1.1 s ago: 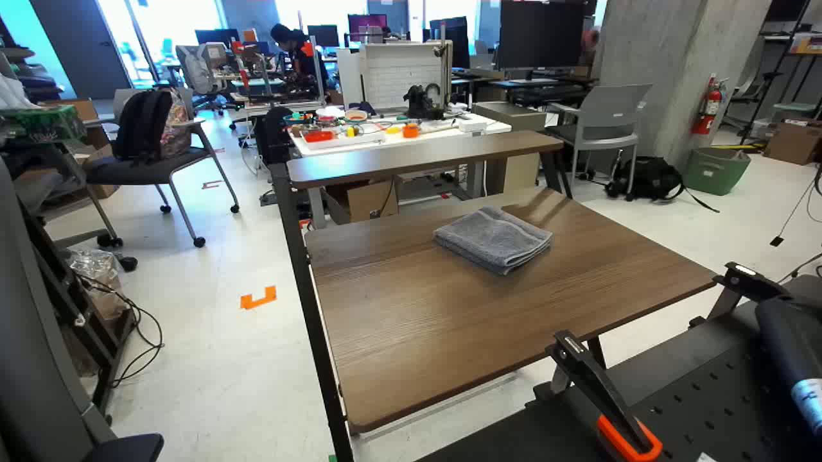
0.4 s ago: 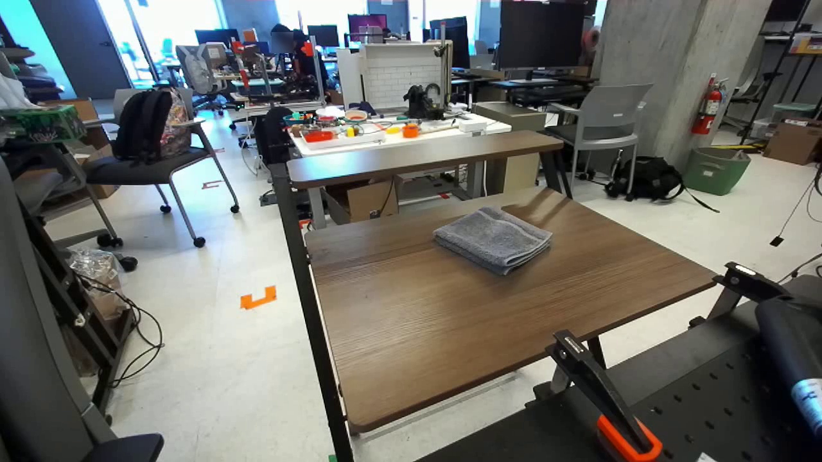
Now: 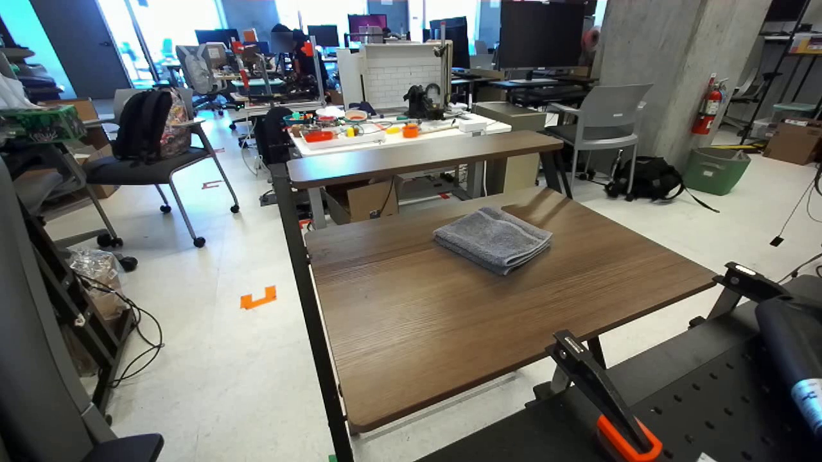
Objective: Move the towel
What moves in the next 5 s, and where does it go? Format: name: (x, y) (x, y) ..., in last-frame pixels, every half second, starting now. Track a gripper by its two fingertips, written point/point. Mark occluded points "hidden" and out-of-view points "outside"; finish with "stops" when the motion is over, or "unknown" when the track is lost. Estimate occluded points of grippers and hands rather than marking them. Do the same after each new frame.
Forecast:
black robot gripper: outside outside outside (633, 13)/(681, 4) (566, 104)/(610, 90) (526, 175)/(564, 159) (507, 216)/(543, 199) (504, 222)/(539, 205) (506, 234)/(539, 217) (495, 240)/(527, 222) (481, 245)/(512, 227)

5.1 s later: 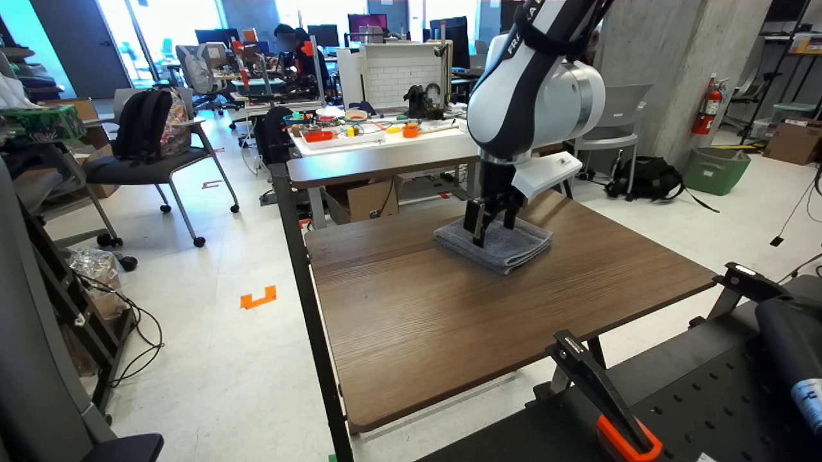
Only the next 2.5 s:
folded gray towel: (493, 239) (510, 235) (530, 235) (550, 236) (575, 243) (590, 248)
black robot gripper: (478, 246)/(509, 228) (495, 242)/(525, 226) (517, 241)/(541, 228) (540, 241)/(557, 230) (568, 246)/(582, 237) (584, 249)/(596, 241)

